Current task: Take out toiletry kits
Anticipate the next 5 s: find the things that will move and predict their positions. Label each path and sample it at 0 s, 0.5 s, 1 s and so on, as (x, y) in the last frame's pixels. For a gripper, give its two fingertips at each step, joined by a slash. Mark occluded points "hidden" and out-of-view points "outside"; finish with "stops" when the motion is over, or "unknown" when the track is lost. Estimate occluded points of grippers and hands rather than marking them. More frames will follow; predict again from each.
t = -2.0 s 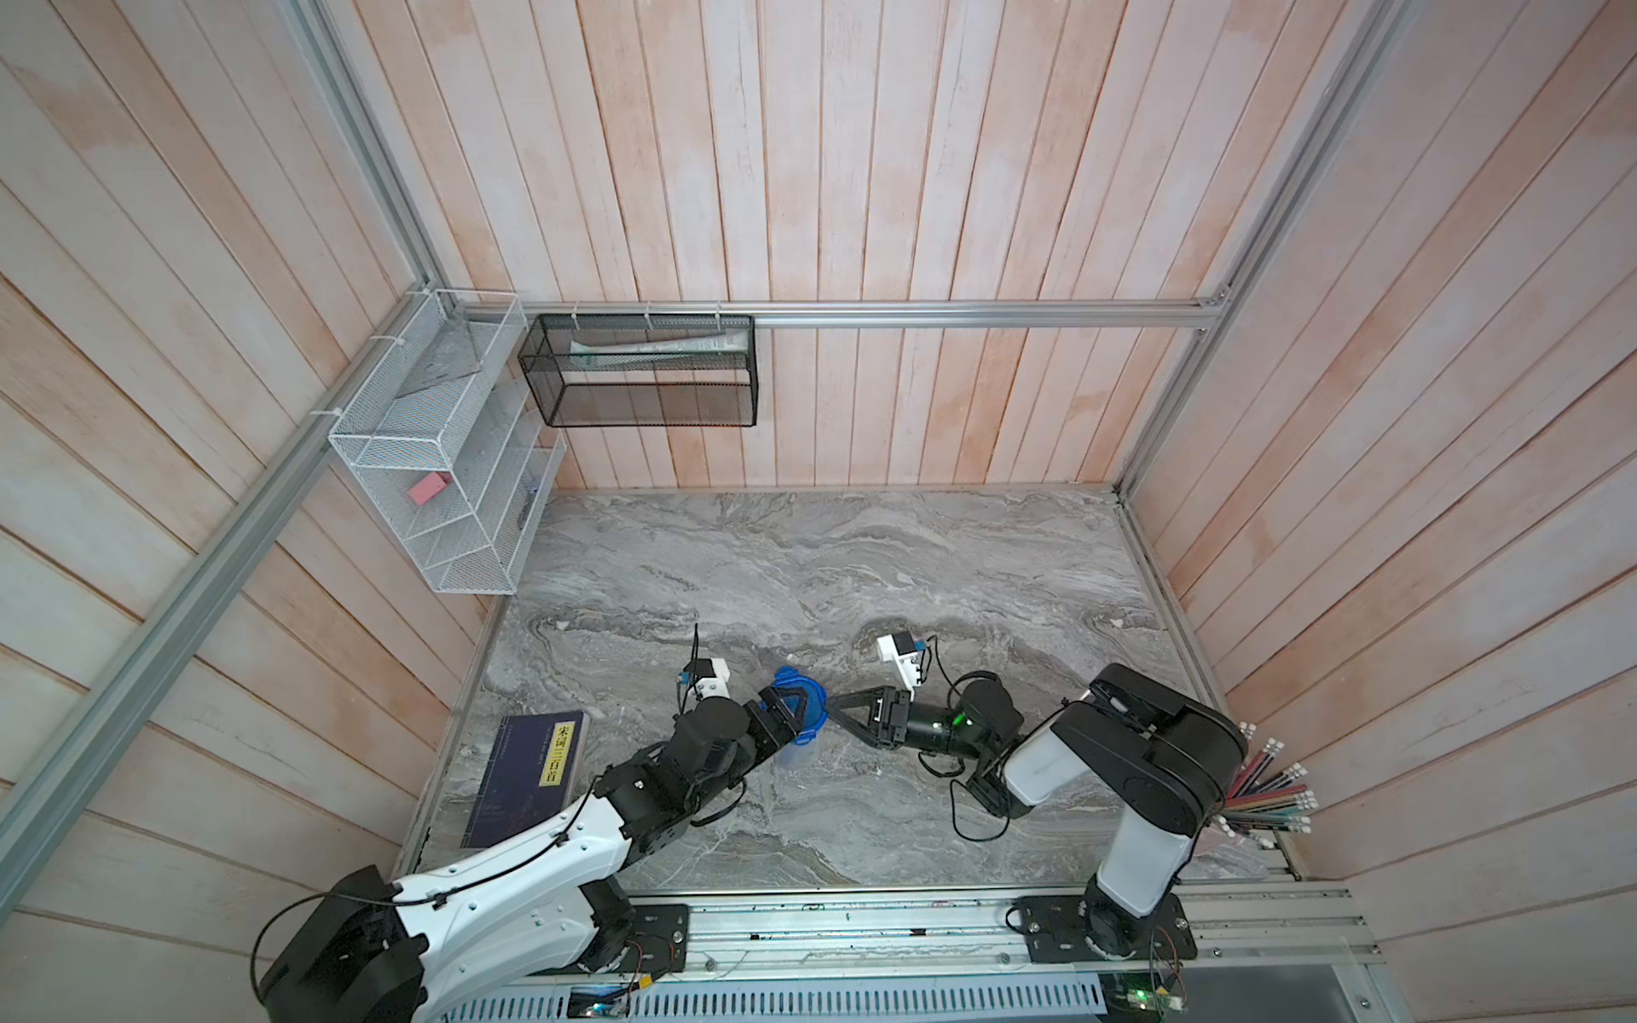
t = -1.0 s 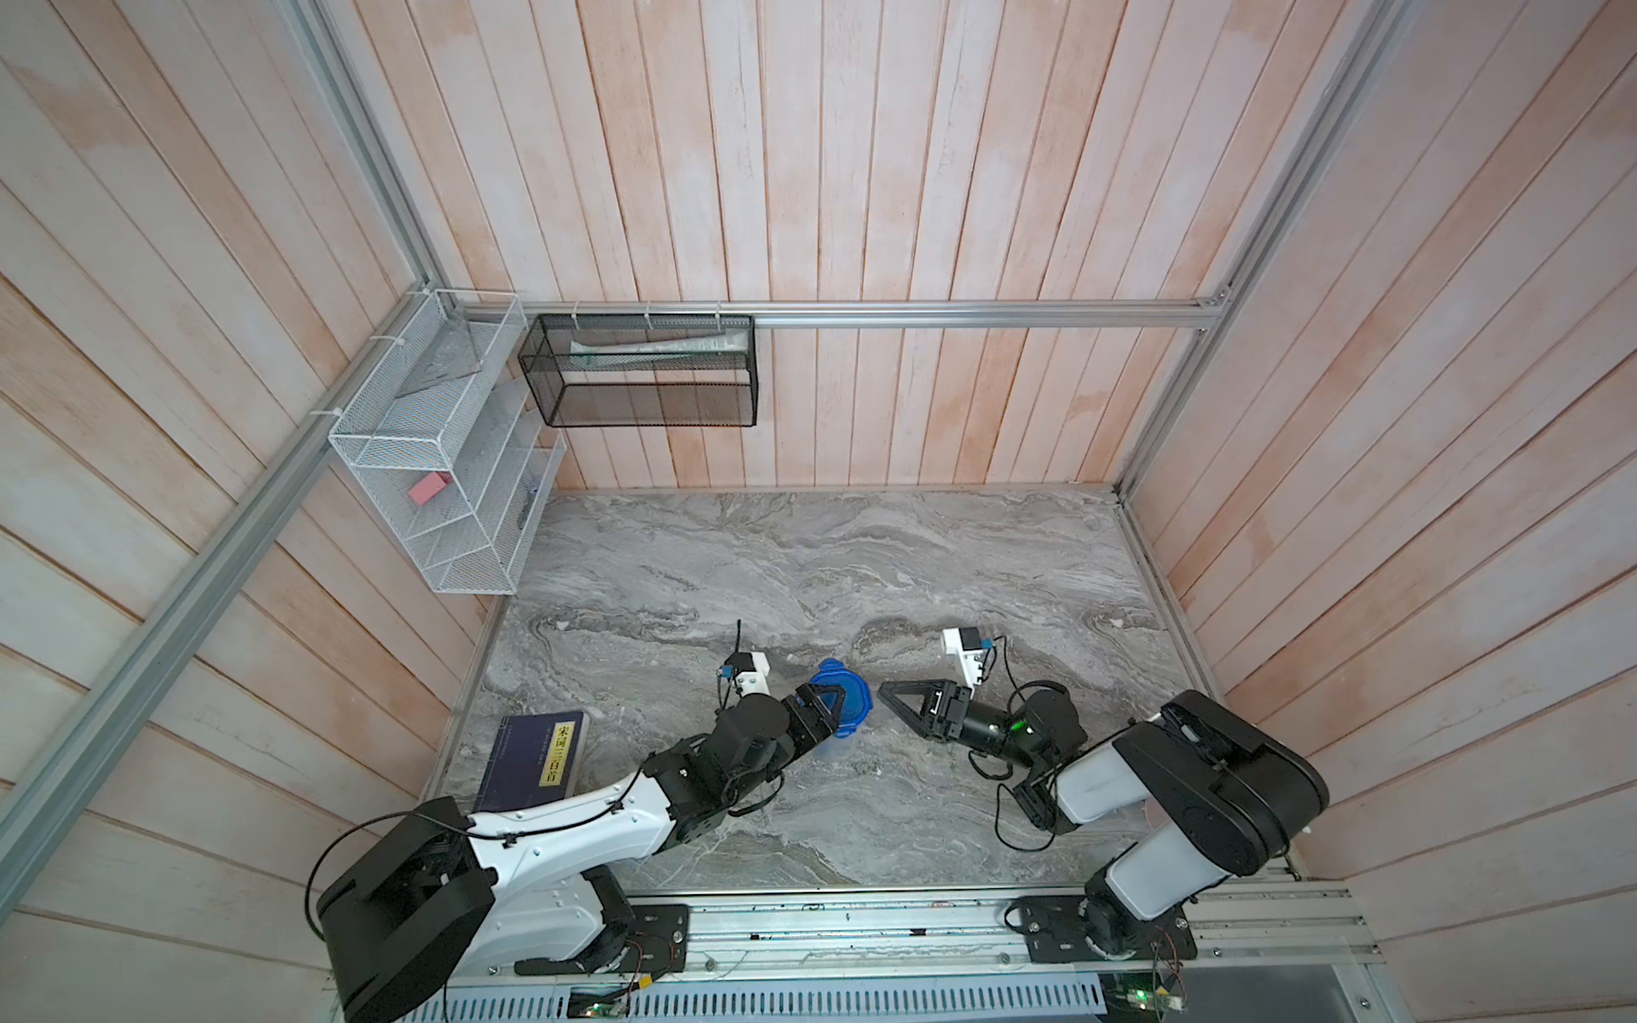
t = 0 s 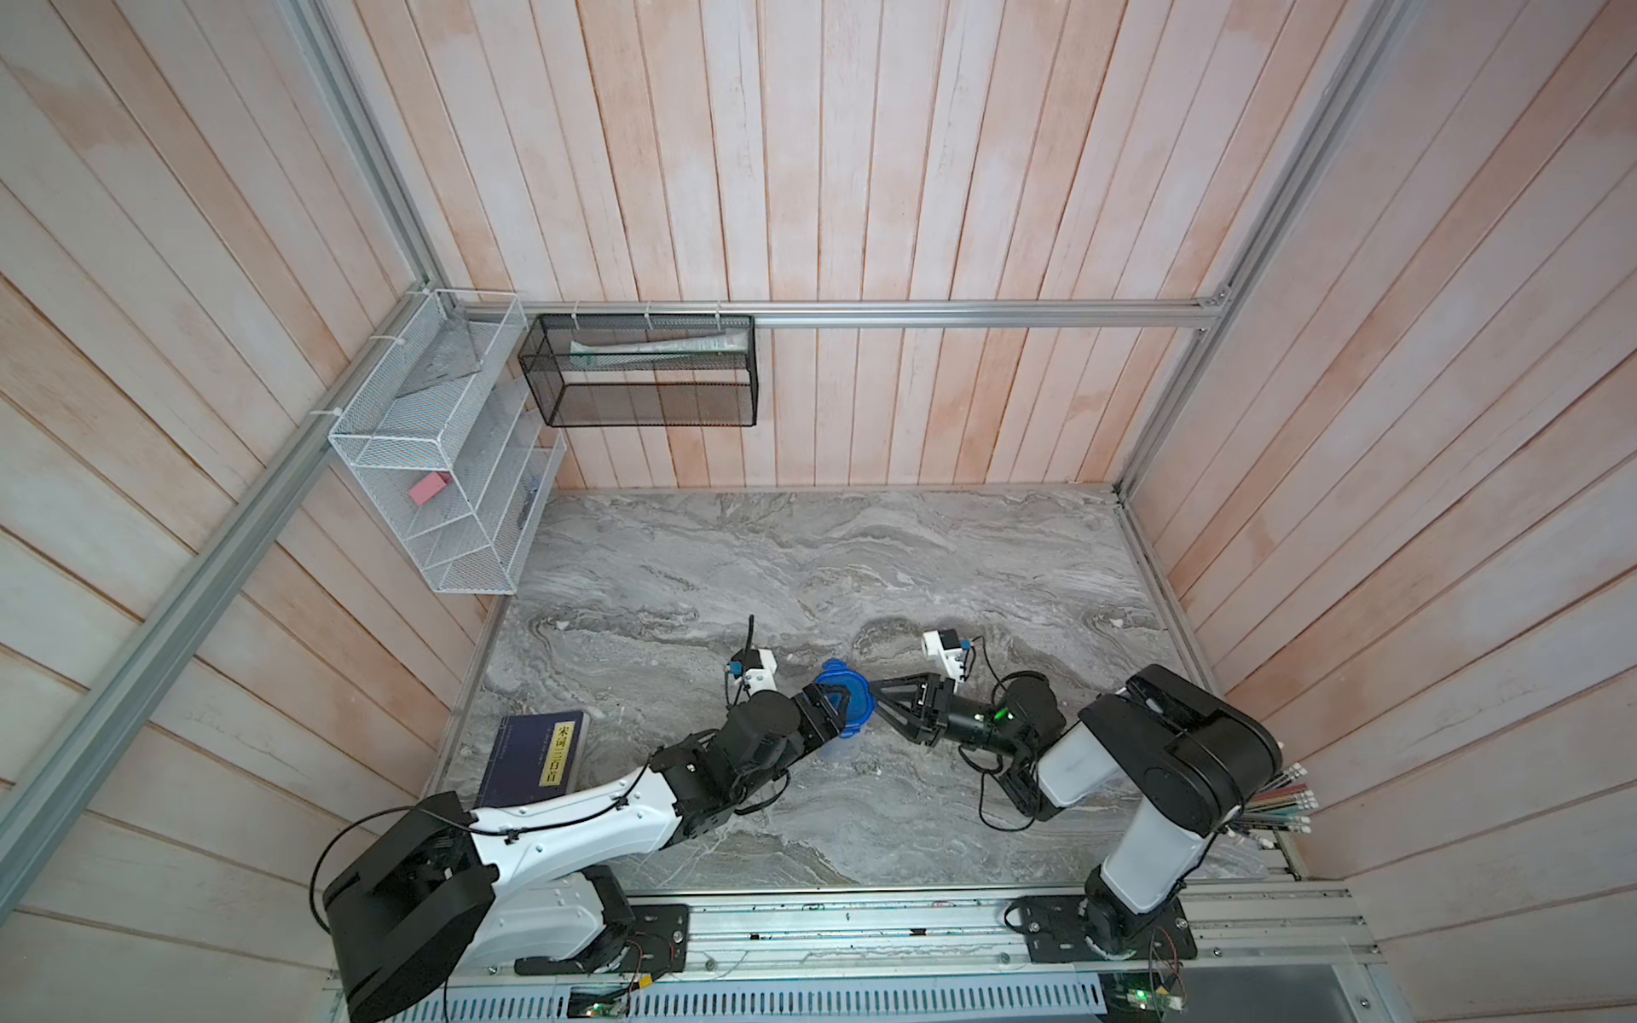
blue container lid: (842, 698) (852, 698) (875, 698) (885, 702) (891, 705) (897, 706) stops
clear plastic container: (834, 708) (844, 708) (864, 708) (875, 712) (881, 715) (887, 716) stops
robot's left gripper: (812, 720)/(848, 697) (820, 714)/(855, 694) (841, 708)/(877, 692) (849, 709)/(887, 694) (852, 711)/(891, 697) (856, 707)/(896, 694) (865, 713)/(906, 702) (854, 722)/(902, 710) (842, 718)/(902, 708) (838, 712)/(900, 704) (823, 692)/(889, 688)
robot's right gripper: (869, 689)/(866, 702) (880, 688)/(876, 702) (898, 706)/(896, 714) (908, 715)/(906, 723) (911, 719)/(909, 727) (926, 712)/(927, 713) (932, 706)/(940, 712) (924, 708)/(932, 714) (924, 704)/(930, 713) (920, 689)/(923, 699) (915, 687)/(917, 696)

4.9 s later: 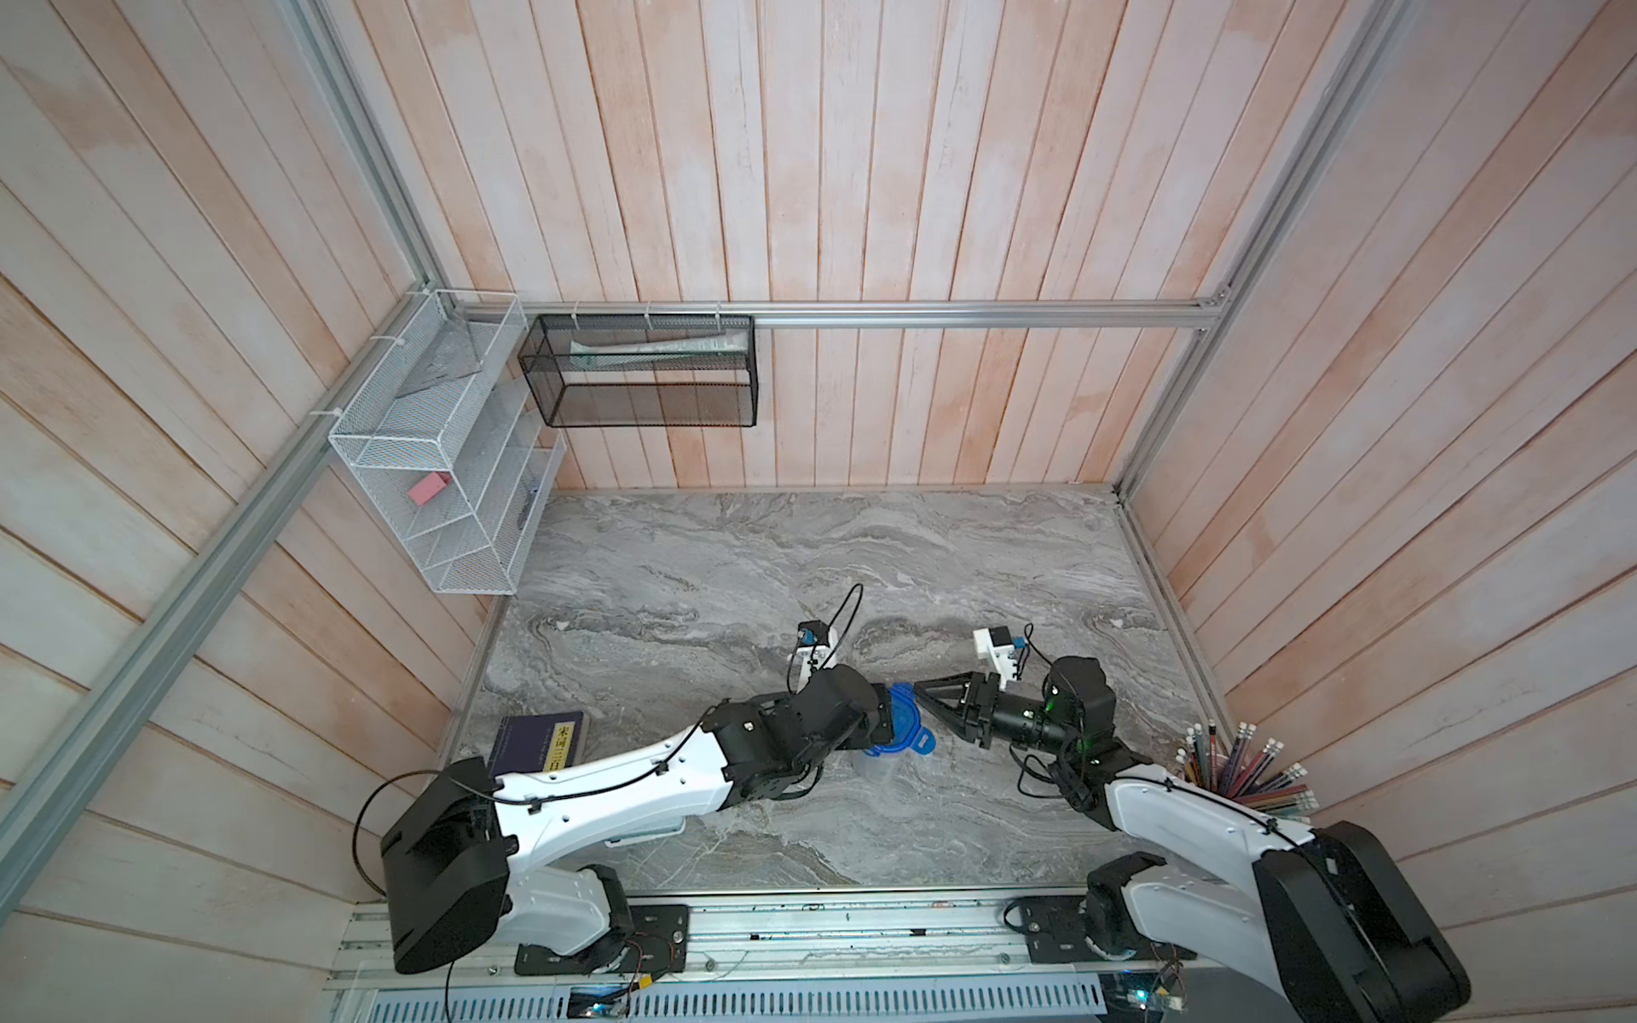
blue container lid: (898, 719) (893, 716) (885, 706) (868, 645) (901, 629) (1010, 663) (1021, 678) (1026, 678) hidden (1026, 678) hidden
robot's left gripper: (822, 700)/(888, 695) (812, 677)/(877, 670) (792, 692)/(857, 682) (758, 680)/(821, 665) (755, 677)/(819, 662) (760, 680)/(821, 664) (760, 681)/(819, 665) (811, 662)/(866, 654) (809, 743)/(854, 725) (769, 712)/(805, 685) (753, 723)/(786, 694)
robot's right gripper: (915, 687)/(918, 696) (909, 676)/(909, 681) (911, 667)/(911, 667) (879, 625)/(879, 625) (920, 576)/(921, 576) (999, 629)/(1000, 629) (976, 659)/(994, 659) (973, 637)/(1003, 643) (919, 671)/(946, 664) (868, 737)/(903, 680) (892, 753)/(904, 691)

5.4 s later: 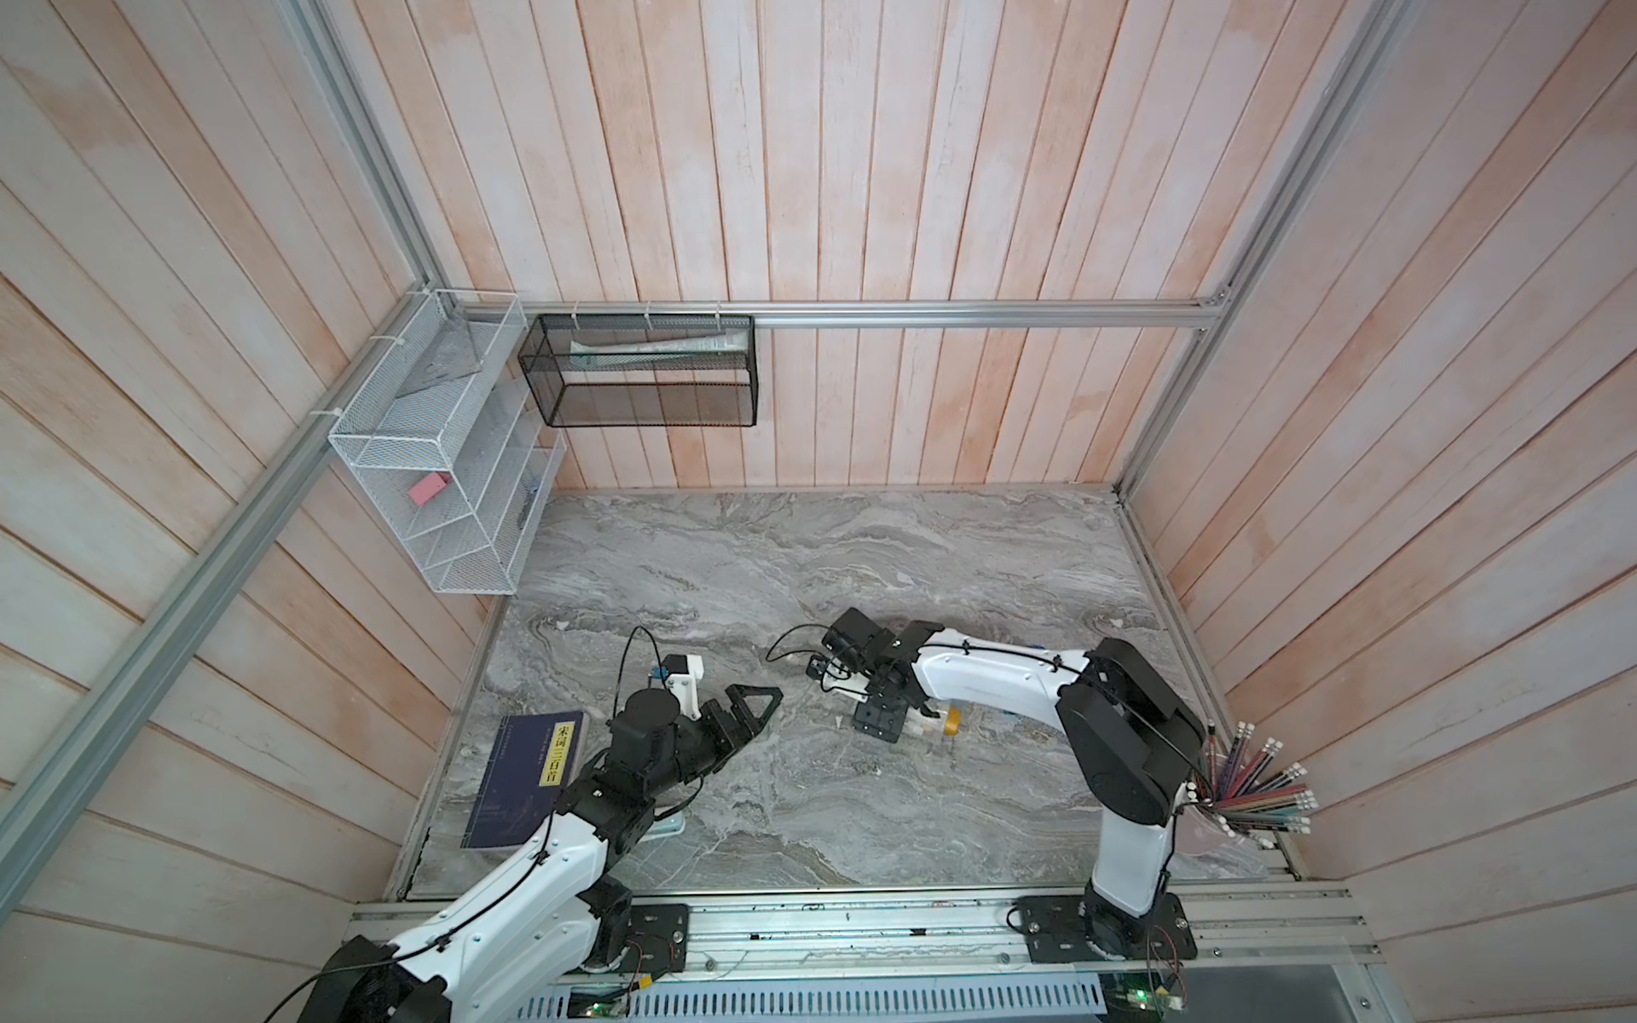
clear plastic container: (893, 711) (883, 706) (864, 691) (857, 687) (859, 673) (854, 660) (842, 643) (847, 643) (857, 634) stops
white bottle with yellow cap: (921, 716) (911, 714) (923, 742) (1004, 797) (1031, 816) stops
small toothpaste tube: hidden hidden (880, 726) (953, 824) (977, 857) stops
blue folding toothbrush: hidden hidden (903, 714) (926, 731) (935, 738) stops
robot's left gripper: (750, 722)/(780, 693) (747, 723)/(778, 693) (764, 676)/(798, 645) (796, 638)/(836, 610) (773, 635)/(812, 605) (737, 658)/(776, 625) (727, 671)/(766, 636) (726, 673)/(766, 638) (725, 673)/(764, 638) (731, 669)/(768, 636) (738, 668)/(775, 636)
robot's right gripper: (874, 727)/(888, 681) (861, 720)/(878, 678) (810, 680)/(835, 642) (801, 672)/(830, 633) (813, 657)/(845, 620) (828, 633)/(861, 601) (825, 626)/(852, 592) (832, 650)/(866, 605) (844, 616)/(896, 581) (921, 776)/(961, 764) (950, 858)/(985, 851)

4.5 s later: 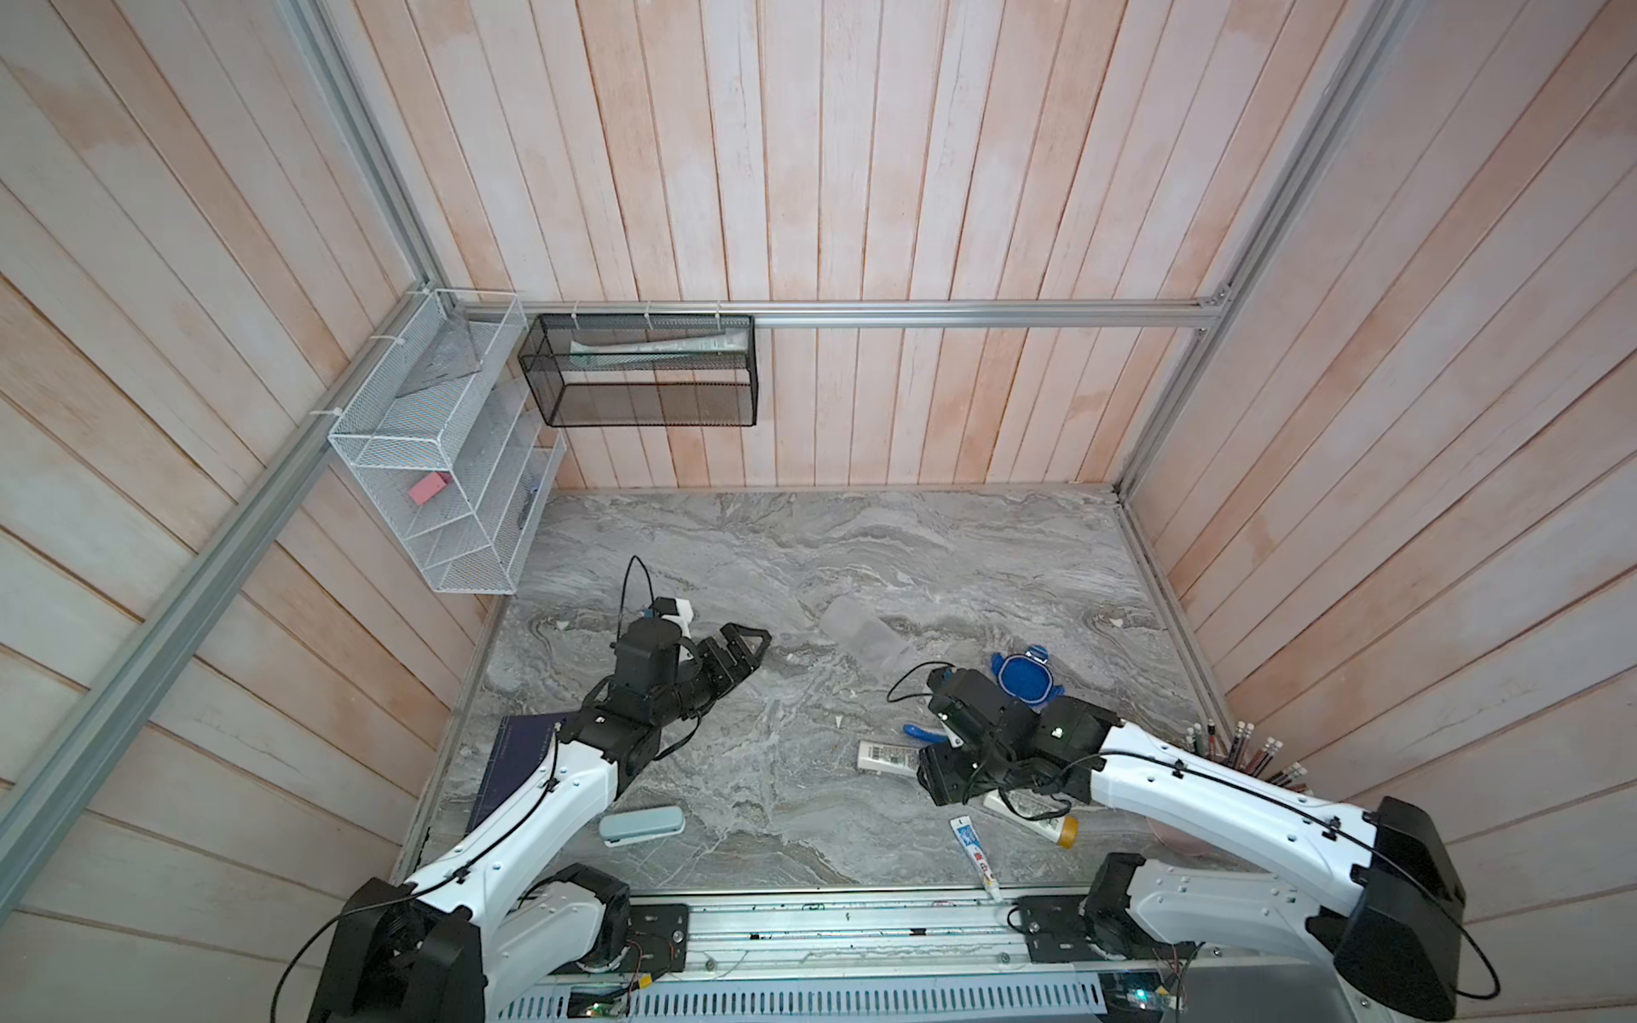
small toothpaste tube: (977, 857) (977, 857) (933, 817) (915, 797) stops
robot's left gripper: (731, 669)/(768, 636) (738, 668)/(775, 636) (739, 669)/(776, 636) (739, 670)/(775, 637) (742, 670)/(778, 637) (743, 671)/(777, 638) (743, 674)/(776, 641) (735, 661)/(771, 631) (647, 607)/(706, 594) (599, 607)/(662, 598) (593, 631)/(657, 625)
robot's right gripper: (921, 777)/(961, 764) (950, 858)/(985, 851) (935, 829)/(942, 827) (879, 776)/(918, 763) (982, 794)/(1011, 794) (986, 795)/(1037, 798) (950, 767)/(998, 766) (935, 698)/(1001, 701) (1016, 611)/(1084, 621) (1082, 644)/(1150, 666) (1067, 633)/(1132, 650)

